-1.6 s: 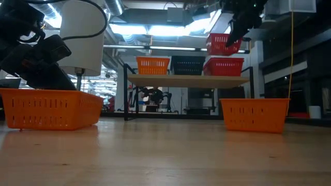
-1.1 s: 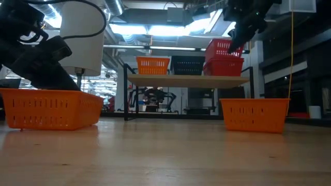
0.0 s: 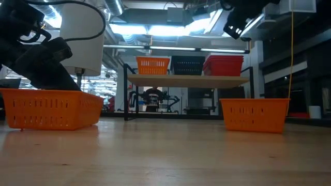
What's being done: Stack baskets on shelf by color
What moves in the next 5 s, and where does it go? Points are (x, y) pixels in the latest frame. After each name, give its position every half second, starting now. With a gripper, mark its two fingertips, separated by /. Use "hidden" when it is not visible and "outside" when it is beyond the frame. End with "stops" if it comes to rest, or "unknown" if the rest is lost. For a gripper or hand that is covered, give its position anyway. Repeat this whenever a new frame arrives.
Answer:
robot's left gripper: (83, 93)/(83, 93) (86, 20)/(86, 20) (55, 20)/(55, 20) (62, 34)/(62, 34) (77, 43)/(68, 35) (77, 44)/(68, 35) (75, 64)/(65, 58) (75, 77)/(65, 71) (66, 100)/(56, 98) (57, 130)/(48, 132) (61, 129)/(53, 131)
robot's right gripper: (230, 18)/(226, 27) (269, 55)/(264, 64) (269, 47)/(264, 59) (275, 38)/(267, 51) stops

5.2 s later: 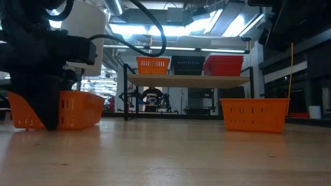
orange plastic basket: (56, 110) (74, 96) (132, 43) (137, 30) (142, 31) (147, 33) (152, 34) (151, 41) (150, 48) stops
robot's left gripper: (60, 129)/(56, 131) (73, 112)/(73, 112) (137, 55)/(137, 55) (140, 40)/(140, 40) (140, 23)/(140, 23) (148, 27)/(148, 27) (160, 37)/(160, 37) (159, 47)/(159, 47) (155, 51)/(155, 51) stops
robot's right gripper: (273, 39)/(266, 51) (273, 39)/(266, 51) (274, 40)/(267, 52) (276, 43)/(269, 54) (278, 45)/(270, 56) (278, 47)/(268, 57) (277, 49)/(265, 57) (258, 57)/(250, 61) stops

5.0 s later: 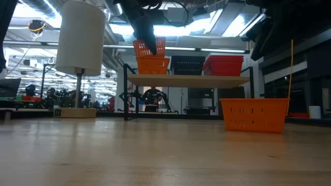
orange plastic basket: (150, 49) (152, 58) (153, 64) stops
orange plastic basket: (254, 115) (254, 115) (254, 115) (254, 115) (254, 115) (254, 115) (254, 115) (255, 115) (211, 54) (167, 8) (142, 16)
robot's left gripper: (155, 53)/(155, 53) (157, 52)/(157, 52) (145, 39)/(145, 37) (94, 56)/(92, 53) (86, 43)/(81, 40) (79, 46)/(74, 44) (72, 42)/(67, 40) stops
robot's right gripper: (260, 58)/(252, 62) (260, 58)/(252, 62) (259, 57)/(252, 62) (252, 81)/(251, 85) (249, 91)/(248, 94) (249, 92)/(248, 94) (248, 97)/(247, 99) (253, 126)/(252, 124) (223, 80)/(223, 80) outside outside

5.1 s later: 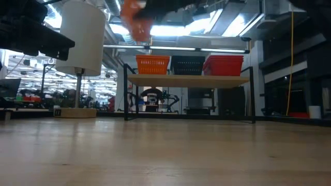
orange plastic basket: (137, 20) (153, 42) (154, 46) (153, 48) (154, 51) (154, 53) (152, 56) (151, 60) stops
robot's right gripper: (132, 11)/(132, 11) (154, 42)/(154, 42) (152, 50)/(152, 50) (152, 50)/(152, 50) (149, 55)/(149, 55) (152, 56)/(153, 56) (151, 52)/(152, 52) (155, 41)/(156, 42) (170, 42)/(170, 44) (187, 57)/(186, 59) (210, 67)/(208, 70)

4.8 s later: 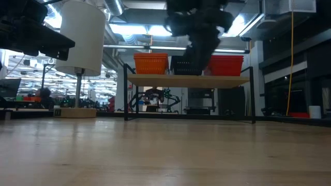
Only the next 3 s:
robot's right gripper: (196, 72)/(194, 74) (219, 69)/(218, 71) (224, 57)/(223, 59) (245, 59)/(244, 62) (254, 42)/(252, 46) (257, 37)/(255, 41) (257, 37)/(255, 41)

